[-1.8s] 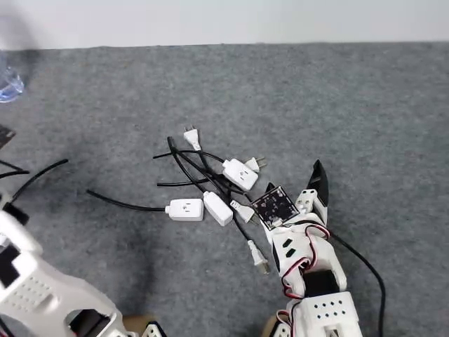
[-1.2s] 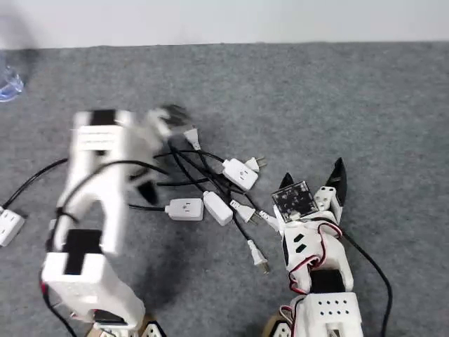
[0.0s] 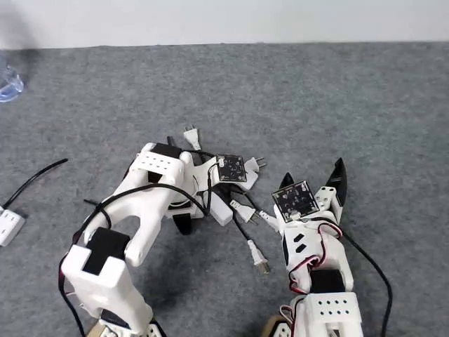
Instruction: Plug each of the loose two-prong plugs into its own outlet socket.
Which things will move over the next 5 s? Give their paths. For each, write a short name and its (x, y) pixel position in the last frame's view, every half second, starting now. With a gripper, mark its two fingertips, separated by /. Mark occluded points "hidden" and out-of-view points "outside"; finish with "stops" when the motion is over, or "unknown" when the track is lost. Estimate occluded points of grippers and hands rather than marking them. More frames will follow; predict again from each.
white outlet socket with black cord: (146, 208) (145, 209) (56, 204) hidden hidden hidden (15, 253) stops
white two-prong plug with black cord: (214, 185) (214, 185) (214, 185) (214, 185) (214, 185) (214, 185) (214, 185) (214, 185) (214, 185) (214, 185) (223, 200)
left gripper: (182, 197)/(187, 234) (182, 198)/(184, 221) (98, 176)/(112, 190) (6, 204)/(22, 216) (4, 227)/(20, 245) (24, 217)/(48, 235) (93, 198)/(125, 203) (193, 193)/(226, 188) (200, 204)/(232, 193) (200, 202)/(224, 191) (207, 214)/(239, 207)

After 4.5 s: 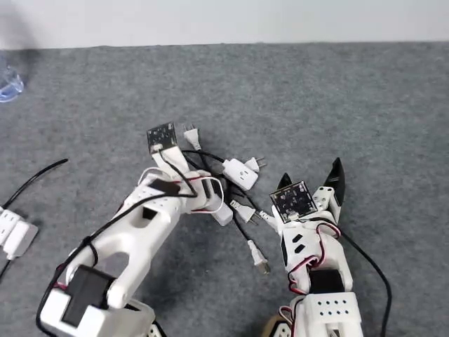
white outlet socket with black cord: (200, 184) (197, 187) (195, 190) (201, 188) (203, 187) (195, 190) (172, 191) (160, 192) stops
white two-prong plug with black cord: (214, 185) (223, 200) (219, 206) (218, 209) (218, 210) stops
left gripper: (200, 202)/(224, 191) (207, 214)/(239, 207) (203, 214)/(234, 206) (200, 211)/(230, 206) (198, 209)/(228, 206) (189, 210)/(214, 210) (123, 202)/(138, 204) (98, 204)/(113, 207) (134, 211)/(160, 216) (149, 217)/(183, 223) (148, 223)/(176, 229)

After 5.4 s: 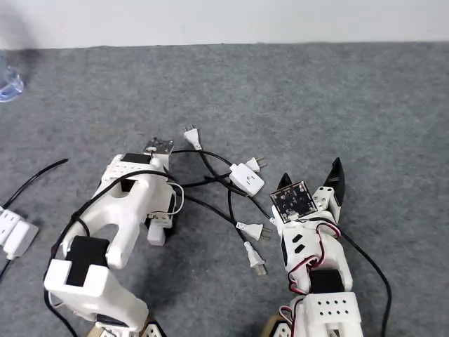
white outlet socket with black cord: (156, 194) (88, 168) (21, 179) (15, 204) hidden hidden hidden hidden hidden (11, 216) (11, 216)
left gripper: (147, 226)/(169, 232) (81, 201)/(102, 204) (14, 221)/(35, 228) (4, 231)/(19, 240) (13, 223)/(29, 227) (36, 201)/(58, 199) (58, 180)/(86, 170) (75, 175)/(102, 165) (90, 181)/(110, 176) (120, 191)/(132, 190) (139, 200)/(147, 201)
right gripper: (286, 173)/(339, 157) (286, 173)/(339, 157) (283, 173)/(335, 157) (283, 173)/(335, 157) (282, 174)/(334, 158) (280, 177)/(332, 160) (278, 179)/(329, 162) (277, 181)/(327, 162) (275, 181)/(325, 162) (273, 182)/(323, 163) (269, 184)/(317, 163)

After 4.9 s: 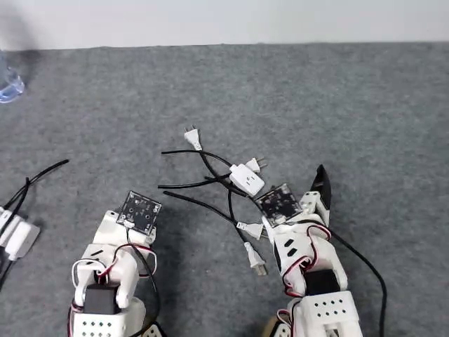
white two-prong plug with black cord: (217, 213) (217, 213) (217, 213) (217, 213) (217, 213) (217, 213) (219, 211) (226, 204) (228, 202) (244, 193) (303, 184)
white two-prong plug with black cord: (251, 204) (251, 204) (251, 204) (251, 204) (251, 204) (251, 204) (251, 204) (251, 203) (254, 205) (265, 217) (301, 231)
right gripper: (273, 185)/(321, 164) (254, 181)/(300, 156) (239, 191)/(275, 172) (230, 209)/(263, 191) (230, 217)/(260, 198) (229, 220)/(257, 200) (228, 226)/(252, 207) (244, 215)/(255, 203) (241, 216)/(249, 207) (254, 209)/(261, 201) (310, 203)/(317, 197)

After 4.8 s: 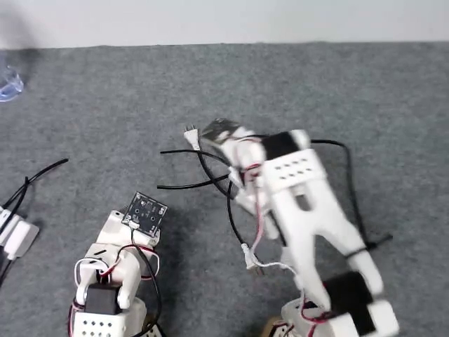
white two-prong plug with black cord: (254, 187) (377, 179) (402, 191) (388, 192) (377, 188) stops
white two-prong plug with black cord: (272, 225) (344, 241) (356, 250) (356, 249) (355, 248) (357, 250) (363, 250) (384, 244) (394, 230) (404, 215) (409, 209)
right gripper: (261, 205)/(268, 198) (382, 200)/(389, 197) (400, 212)/(416, 208) (369, 220)/(402, 212) (343, 234)/(382, 224) (334, 250)/(371, 240) (330, 260)/(362, 251) (345, 242)/(367, 236) (353, 219)/(380, 203) (362, 195)/(393, 171) (321, 200)/(357, 176)

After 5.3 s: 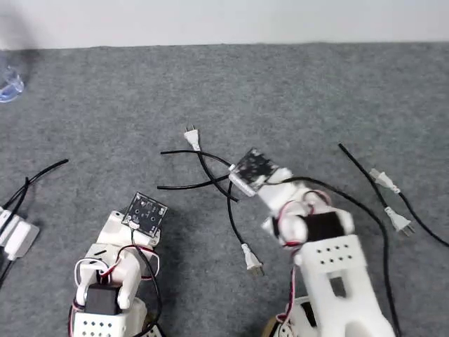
white outlet socket with black cord: (216, 170) (216, 170) (216, 170) (216, 170) (216, 170) (218, 168) (224, 171) (230, 173) stops
white two-prong plug with black cord: (243, 231) (243, 231) (242, 231) (241, 231) (243, 231) (276, 212) (343, 198) (401, 188) hidden hidden hidden
right gripper: (277, 214)/(316, 193) (246, 242)/(279, 223) (241, 257)/(269, 239) (230, 259)/(256, 240) (240, 263)/(258, 248) (291, 228)/(304, 217) (356, 213)/(369, 205) (400, 205)/(414, 199) (357, 195)/(373, 188) (314, 185)/(331, 177) (279, 177)/(298, 168)

